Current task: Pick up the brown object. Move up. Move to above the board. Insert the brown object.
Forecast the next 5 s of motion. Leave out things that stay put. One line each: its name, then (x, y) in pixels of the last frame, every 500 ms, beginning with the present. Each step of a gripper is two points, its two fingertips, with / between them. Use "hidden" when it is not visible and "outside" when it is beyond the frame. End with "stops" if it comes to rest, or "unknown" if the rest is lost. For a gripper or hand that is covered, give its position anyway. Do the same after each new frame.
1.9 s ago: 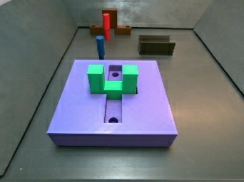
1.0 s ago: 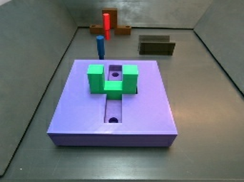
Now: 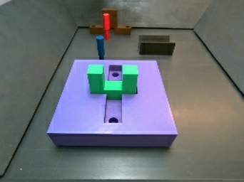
brown T-shaped block: (110, 23) (110, 23) (110, 23) (110, 23) (109, 23) (108, 23) (107, 23) (106, 23) (105, 24) (104, 17) hidden
gripper: outside (123, 0)/outside (120, 6)/(100, 5) (118, 9)/(98, 8) (117, 15)/(98, 14) (116, 17)/(97, 17) (112, 16)/(103, 16) (111, 17)/(102, 17) (109, 17)/(101, 17) (109, 12)/(101, 12) outside

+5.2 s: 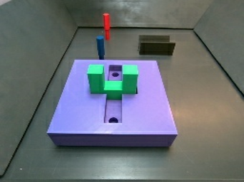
brown T-shaped block: hidden hidden hidden hidden hidden hidden (137, 1) (131, 10) (127, 26) (124, 38) (119, 44)
gripper: outside outside outside outside outside outside outside outside (132, 2)/outside (125, 22)/(121, 14) (121, 25)/(124, 16)

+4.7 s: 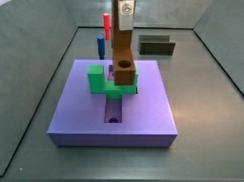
brown T-shaped block: (123, 41) (117, 46) (112, 51) (110, 58) (109, 67) (109, 72) (115, 75) (115, 79) (114, 82) (115, 84) (115, 85)
gripper: (124, 23)/(123, 14) (119, 30)/(122, 21) (115, 35)/(118, 26) (114, 45)/(117, 35) (112, 55)/(115, 45) (112, 60)/(114, 50) (119, 63)/(120, 53) (118, 67)/(119, 57) (116, 71)/(117, 60) (118, 72)/(119, 62) (118, 78)/(119, 67)

